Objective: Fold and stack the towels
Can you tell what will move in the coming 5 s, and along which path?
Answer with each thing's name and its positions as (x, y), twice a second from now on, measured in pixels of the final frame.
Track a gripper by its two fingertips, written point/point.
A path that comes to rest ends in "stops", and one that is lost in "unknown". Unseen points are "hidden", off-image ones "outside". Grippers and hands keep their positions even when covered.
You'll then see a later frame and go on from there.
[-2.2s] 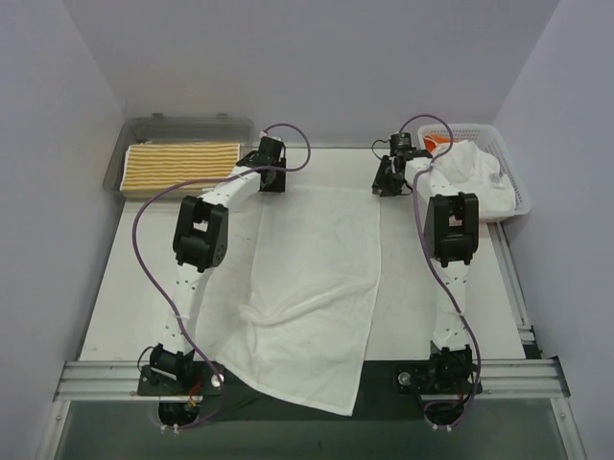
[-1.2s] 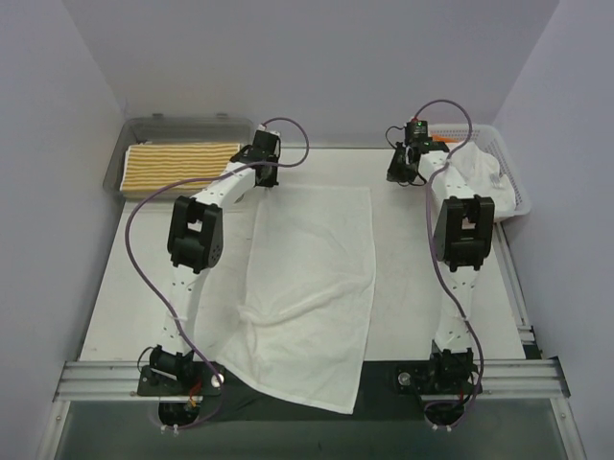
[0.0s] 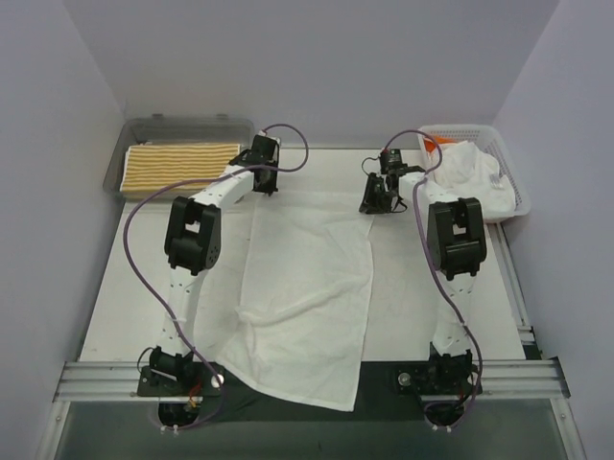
white towel: (305, 297) (305, 298) (305, 299) (305, 299) (305, 299) (305, 297) (307, 290) (310, 260) (319, 232) (319, 233) (316, 246)
robot's left gripper: (268, 188)/(270, 188) (275, 196)/(276, 196) (277, 196)/(278, 196) (277, 196)/(278, 197) (276, 196)/(277, 196) (272, 192)/(273, 192) (272, 184)/(274, 185) (272, 141)/(274, 141) (274, 124)/(276, 124) (268, 162)/(269, 163) (258, 221)/(259, 221)
robot's right gripper: (361, 210)/(365, 211) (367, 224)/(372, 225) (371, 205)/(379, 205) (373, 201)/(380, 202) (375, 203)/(375, 203) (377, 196)/(377, 196) (378, 180)/(378, 180) (389, 140)/(390, 140) (397, 118)/(397, 118) (394, 164)/(394, 164) (389, 224)/(389, 224)

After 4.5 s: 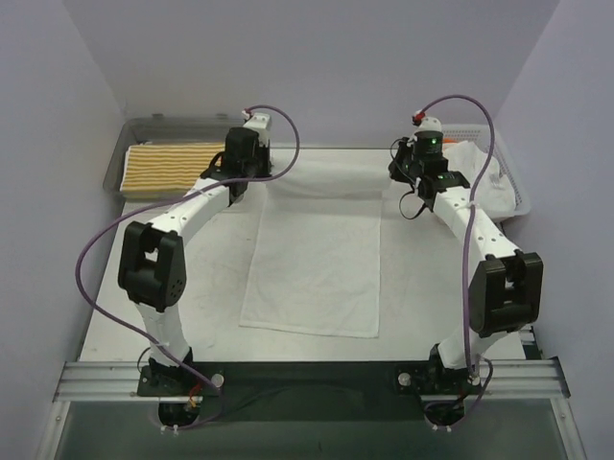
white towel: (319, 233) (316, 247) (313, 261) (311, 273) (315, 266) (320, 250) (317, 246) (317, 248) (316, 253) (317, 262) (317, 265)
robot's left gripper: (268, 162)/(269, 163) (258, 221)/(259, 221) (253, 244)/(254, 244) (249, 298)/(251, 298) (256, 292)/(257, 292) (263, 251)/(264, 251) (257, 236)/(259, 236) (257, 237)/(258, 237) (253, 248)/(254, 247) (259, 290)/(260, 289) (239, 287)/(262, 281)
robot's right gripper: (394, 164)/(394, 164) (389, 224)/(389, 224) (388, 250)/(388, 250) (377, 293)/(377, 293) (377, 295)/(377, 295) (381, 263)/(381, 263) (391, 241)/(392, 241) (394, 227)/(394, 228) (394, 241)/(394, 241) (389, 265)/(389, 265) (380, 288)/(392, 291)

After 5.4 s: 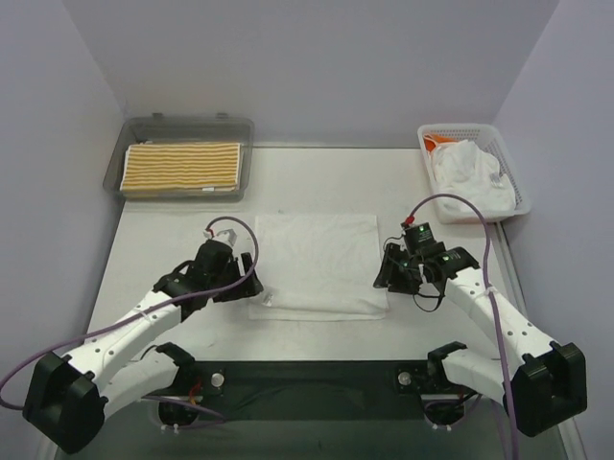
white towel: (317, 265) (317, 265) (317, 265) (317, 265) (317, 265) (317, 263) (317, 251) (319, 237) (318, 229) stops
robot's left gripper: (237, 292)/(262, 287) (252, 279)/(273, 282) (262, 286)/(278, 290) (270, 286)/(273, 287) (270, 285)/(273, 286) (270, 284)/(273, 285) (260, 233)/(263, 234) (261, 158)/(264, 159) (256, 133)/(259, 134) (254, 119)/(257, 119) (257, 132)/(260, 133)
robot's right gripper: (375, 284)/(385, 286) (373, 293)/(387, 293) (369, 301)/(382, 300) (371, 304)/(380, 304) (371, 307)/(379, 307) (375, 311)/(375, 311) (374, 246)/(374, 246) (382, 160)/(382, 160) (378, 137)/(378, 137) (377, 126)/(377, 126) (377, 152)/(377, 152)

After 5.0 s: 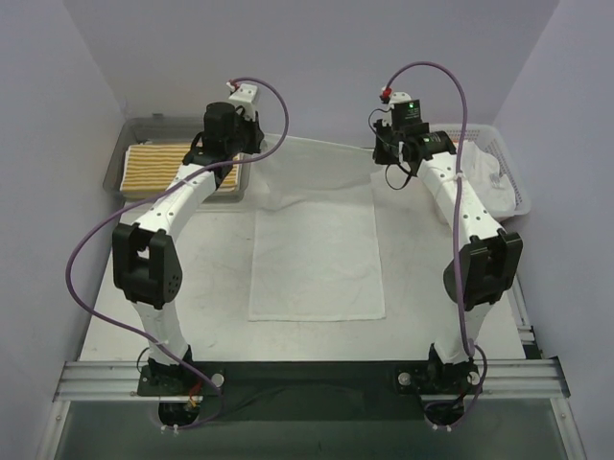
white towel: (316, 228) (316, 225) (316, 237) (316, 250) (316, 262) (316, 266) (315, 264) (314, 271) (316, 261) (318, 246) (318, 240)
robot's left gripper: (257, 132)/(260, 133) (259, 118)/(262, 118) (260, 156)/(263, 156) (254, 227)/(256, 227) (257, 283)/(260, 283) (257, 300)/(259, 300) (253, 282)/(256, 281) (254, 304)/(257, 303) (257, 307)/(260, 307) (259, 275)/(262, 275) (255, 244)/(258, 243)
robot's right gripper: (377, 152)/(377, 152) (381, 145)/(381, 145) (385, 173)/(385, 173) (382, 223)/(382, 223) (378, 290)/(378, 290) (375, 300)/(375, 300) (378, 281)/(378, 281) (376, 307)/(376, 307) (375, 311)/(375, 311) (374, 276)/(374, 276) (382, 250)/(382, 250)

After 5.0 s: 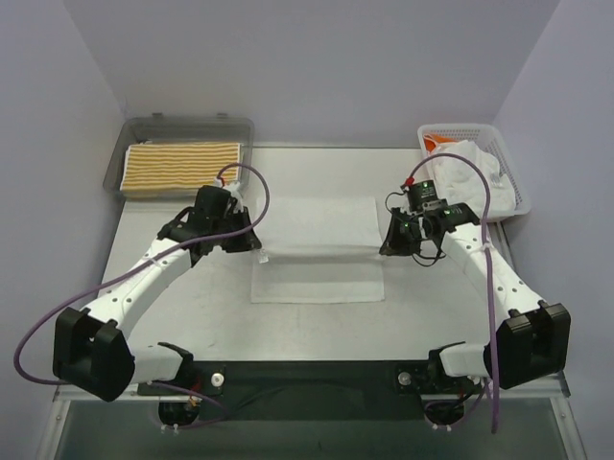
white towel: (318, 240) (314, 256) (311, 262) (311, 262) (311, 262) (311, 262) (311, 262) (311, 259) (311, 245) (312, 234) (312, 239)
robot's left gripper: (255, 245)/(258, 245) (250, 289)/(255, 288) (229, 290)/(251, 285) (224, 314)/(244, 303) (228, 310)/(246, 298) (229, 308)/(247, 297) (232, 307)/(246, 299) (238, 305)/(239, 304) (236, 212)/(237, 211) (249, 145)/(251, 144) (243, 208)/(244, 207)
robot's right gripper: (382, 250)/(382, 250) (383, 286)/(389, 287) (381, 290)/(393, 291) (366, 311)/(378, 319) (360, 308)/(369, 316) (364, 316)/(366, 318) (366, 310)/(366, 310) (367, 306)/(368, 306) (381, 213)/(382, 214) (391, 157)/(391, 157) (388, 220)/(388, 220)

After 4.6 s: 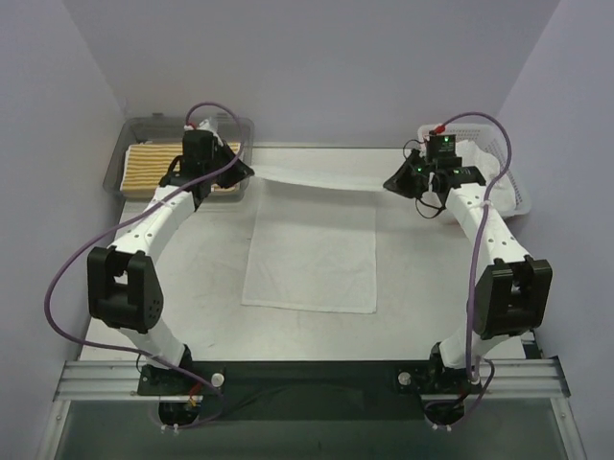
white towel: (313, 231) (312, 242) (314, 261) (314, 259) (314, 261) (315, 271) (312, 269) (310, 277) (314, 270) stops
robot's left gripper: (250, 171)/(251, 170) (240, 229)/(242, 228) (245, 296)/(246, 295) (244, 273)/(246, 272) (243, 294)/(245, 293) (243, 313)/(245, 312) (238, 291)/(240, 290) (233, 312)/(235, 311) (241, 309)/(242, 308) (244, 276)/(246, 275) (237, 300)/(238, 299)
robot's right gripper: (387, 183)/(388, 183) (384, 242)/(384, 242) (377, 306)/(378, 306) (379, 285)/(379, 285) (383, 301)/(383, 302) (381, 324)/(382, 324) (375, 313)/(376, 313) (368, 336)/(369, 336) (376, 325)/(376, 326) (381, 292)/(382, 292) (376, 326)/(376, 327)

